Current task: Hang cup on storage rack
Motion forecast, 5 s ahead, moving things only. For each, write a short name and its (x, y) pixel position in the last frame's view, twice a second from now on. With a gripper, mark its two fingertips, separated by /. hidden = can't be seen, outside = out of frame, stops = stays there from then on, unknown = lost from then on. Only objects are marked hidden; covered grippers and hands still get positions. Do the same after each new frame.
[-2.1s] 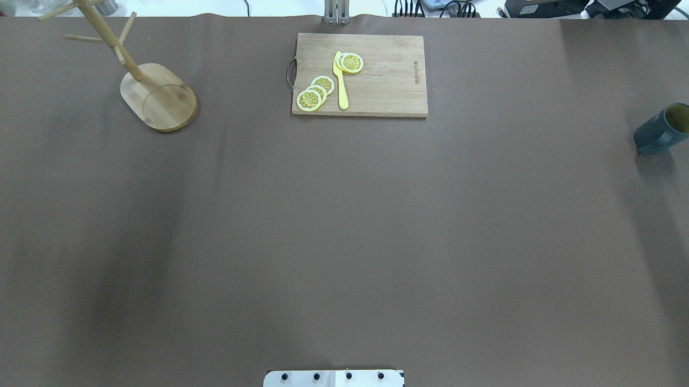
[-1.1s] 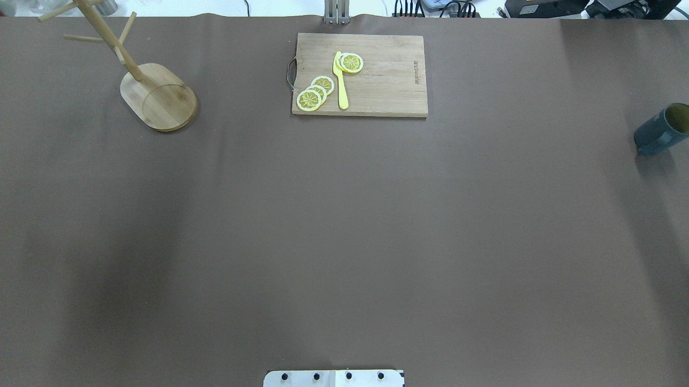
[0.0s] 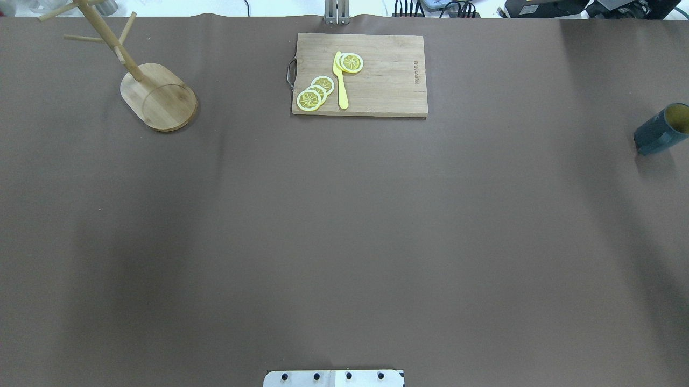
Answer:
robot's right gripper: outside outside outside (674, 162)/outside (667, 165)/outside (663, 166)/outside (647, 161)/(674, 143) (626, 162)/(653, 145) stops

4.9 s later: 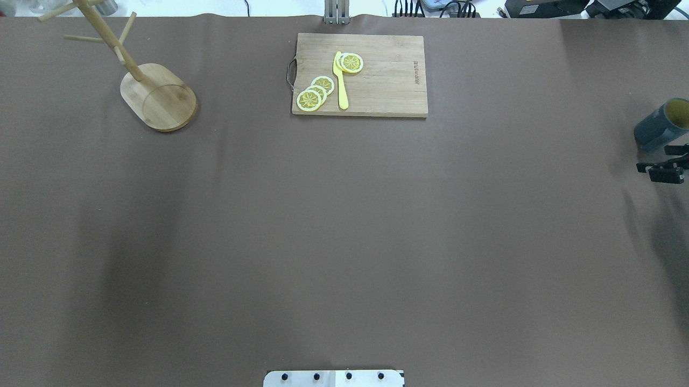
robot's right gripper: (627, 165)/(652, 149) (621, 159)/(644, 144) (619, 156)/(639, 143) (615, 150)/(632, 139) (615, 149)/(630, 139) (615, 145)/(628, 137) (623, 139)/(639, 129) (643, 131)/(662, 121) (647, 123)/(664, 114) (655, 125)/(671, 113) (651, 128)/(662, 117)

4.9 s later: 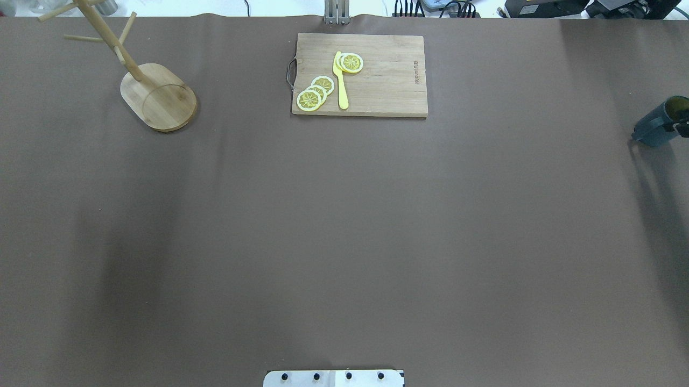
blue mug: (663, 121) (663, 121) (650, 118) (629, 113) (607, 108) (556, 120) (479, 154) (411, 177) (354, 189) (318, 197) (312, 200)
robot's right gripper: (653, 127)/(665, 115) (655, 133)/(665, 121) (661, 132)/(667, 125) (657, 109)/(658, 108) (608, 96)/(609, 95) (537, 109)/(539, 109) (457, 142)/(458, 142) (388, 175)/(390, 175) (336, 177)/(337, 176) (306, 189)/(308, 190) (294, 189)/(298, 189)

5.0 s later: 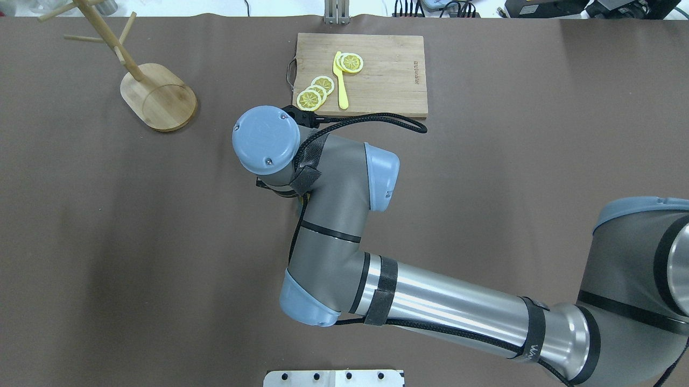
robot's left gripper: outside outside outside (48, 117)/(72, 143) (149, 119)/(171, 148) (220, 125)/(240, 153) (264, 150)/(281, 179) (283, 152)/(298, 182) (290, 160)/(304, 190) (297, 168)/(309, 195) (301, 176)/(307, 190)
robot's right gripper: (294, 189)/(298, 189) (292, 169)/(323, 170) (381, 127)/(423, 122) (485, 104)/(524, 92) (601, 96)/(637, 84) outside outside stops

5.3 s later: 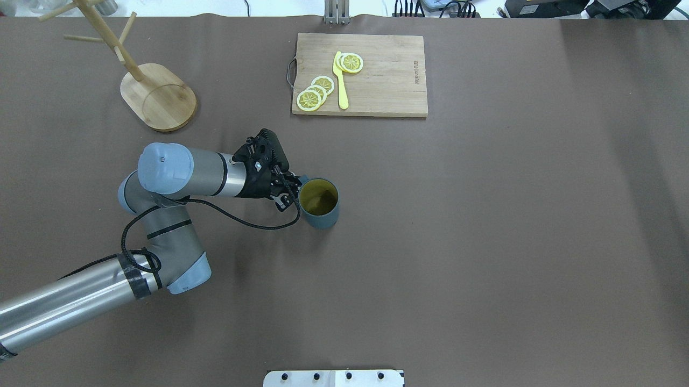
blue mug: (319, 203) (318, 200) (319, 184) (317, 152) (315, 111) (288, 62) (242, 21) (206, 9) (178, 8) (150, 7) (136, 2)
robot's left gripper: (302, 181)/(304, 187) (303, 183)/(304, 185) (301, 171)/(302, 173) (297, 151)/(298, 152) (297, 135)/(299, 135) (287, 102)/(288, 100) (253, 55)/(253, 52) (226, 46)/(225, 43) (194, 49)/(193, 46) (167, 39)/(166, 36) (161, 35)/(160, 33)

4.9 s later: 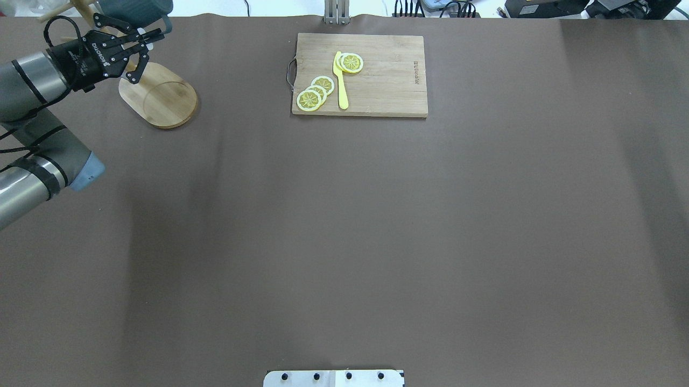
robot's left gripper: (162, 35)/(161, 33) (164, 29)/(163, 27) (179, 25)/(178, 22) (172, 11)/(170, 8) outside (151, 6)/(150, 3) (156, 1)/outside (179, 8)/(177, 6) (176, 25)/(175, 23) (154, 26)/(153, 24) (146, 37)/(144, 35)

